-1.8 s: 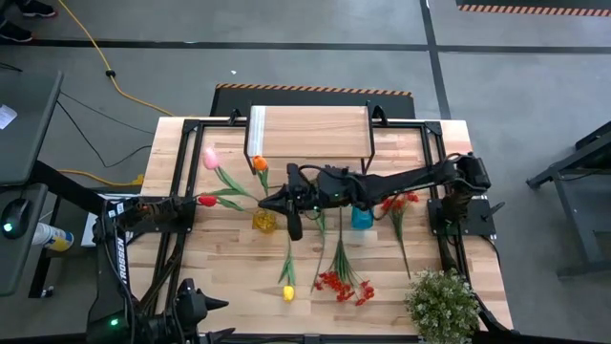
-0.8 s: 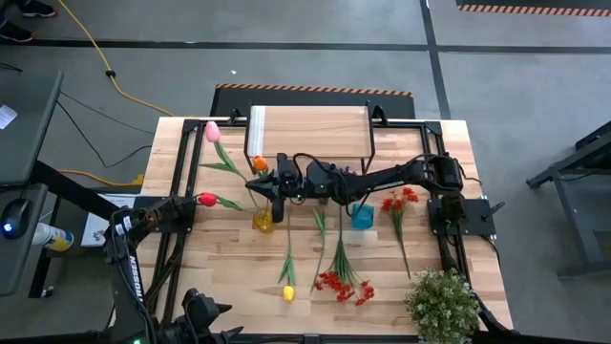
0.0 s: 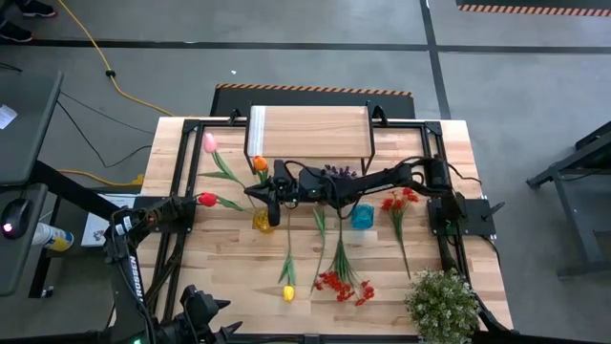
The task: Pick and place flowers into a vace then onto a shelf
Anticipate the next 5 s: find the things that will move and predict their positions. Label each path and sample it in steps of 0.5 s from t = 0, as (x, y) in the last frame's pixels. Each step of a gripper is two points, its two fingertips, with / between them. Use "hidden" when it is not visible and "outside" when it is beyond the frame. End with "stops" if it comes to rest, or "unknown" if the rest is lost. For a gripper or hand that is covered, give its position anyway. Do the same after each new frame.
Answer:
pink tulip: (226, 171) (225, 174) (225, 176) (225, 176) (224, 179) (225, 182) (226, 184) (227, 188) (231, 196) stops
robot's right gripper: (244, 190)/(245, 190) (245, 193)/(245, 193) (245, 192)/(245, 192) (245, 190)/(245, 190) (246, 195)/(246, 195) (248, 197)/(248, 197) (250, 200)/(250, 200) (251, 203)/(251, 202) (252, 209)/(253, 205) stops

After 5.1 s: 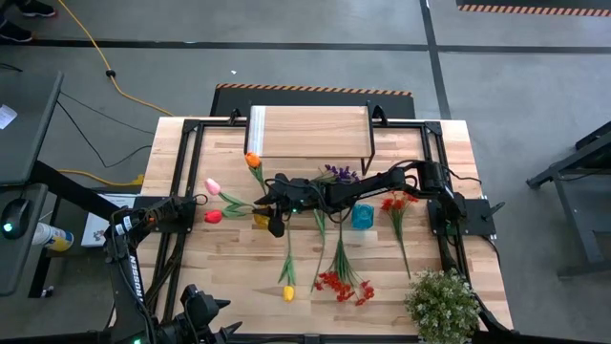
robot's right gripper: (252, 210)/(253, 204) (250, 211)/(251, 204) (249, 206)/(250, 199) (250, 196)/(250, 188) (264, 197)/(263, 188) (297, 229)/(294, 218) (312, 241)/(312, 233) (319, 236)/(321, 230) (319, 236)/(322, 231) (311, 239)/(314, 234) (318, 235)/(322, 230)

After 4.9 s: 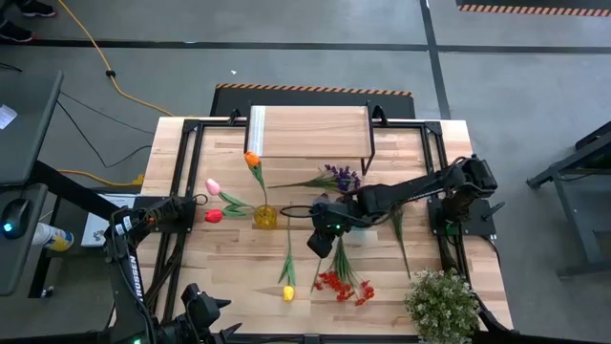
dark purple tulip: (321, 232) (321, 232) (321, 232) (321, 232) (321, 232) (321, 232) (321, 232) (318, 231) (315, 229) (307, 221) (301, 210)
bunch of small red flowers: (343, 270) (343, 270) (343, 270) (343, 270) (343, 270) (343, 270) (343, 270) (343, 270) (360, 264) stops
robot's right gripper: (316, 236)/(319, 231) (317, 232)/(323, 224) (319, 236)/(326, 228) (321, 234)/(329, 226) (319, 233)/(326, 225) (318, 233)/(325, 226) (318, 232)/(324, 225) (310, 229)/(313, 226) (307, 227)/(307, 227) (297, 221)/(297, 221) (293, 208)/(294, 208)

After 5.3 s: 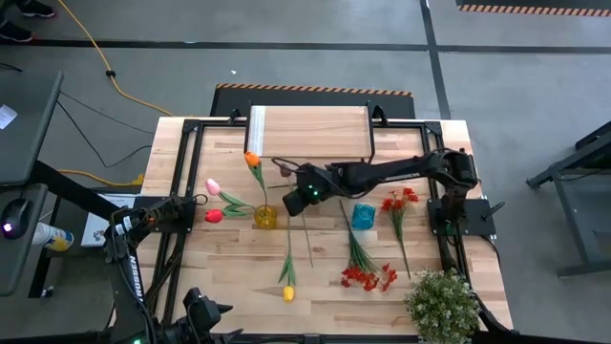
dark purple tulip: (299, 202) (298, 190) (296, 177) (295, 165) (300, 168) (302, 170) (288, 173) (276, 171) (271, 169) (269, 168) (265, 170)
robot's right gripper: (292, 199)/(293, 199) (293, 178)/(294, 178) (293, 158)/(294, 157) (288, 168)/(288, 167) (292, 167)/(292, 167) (294, 167)/(295, 166) (279, 173)/(279, 172) (267, 168)/(268, 167) (264, 163)/(265, 162) (261, 167)/(262, 166) (259, 166)/(260, 165)

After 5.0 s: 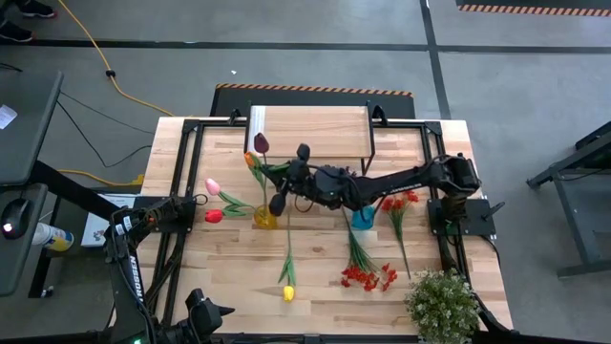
dark purple tulip: (265, 170) (264, 170) (263, 172) (263, 171) (263, 170) (261, 173) (260, 178) (258, 185) (252, 194) (245, 198) (243, 198)
robot's right gripper: (259, 166)/(260, 165) (258, 168)/(258, 167) (258, 169)/(258, 169) (258, 167)/(258, 167) (258, 164)/(258, 164) (256, 169)/(256, 169) (253, 177)/(254, 176) (252, 184)/(253, 183) (251, 196)/(254, 190) (252, 211)/(254, 201) (254, 217)/(255, 207)

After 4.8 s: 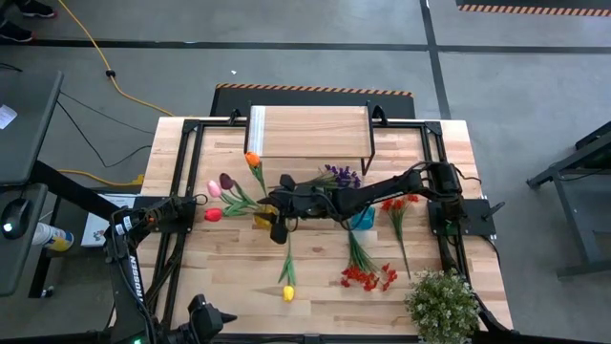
robot's left gripper: (236, 318)/(246, 342) (239, 326)/outside (243, 341)/outside (245, 337)/outside (248, 326)/outside (253, 319)/(265, 341) stops
robot's right gripper: (254, 214)/(256, 204) (256, 219)/(257, 208) (268, 256)/(264, 243) (282, 286)/(276, 274) (286, 279)/(279, 270) (292, 251)/(284, 243) (295, 248)/(286, 243) (298, 254)/(289, 251) (296, 254)/(288, 252) stops

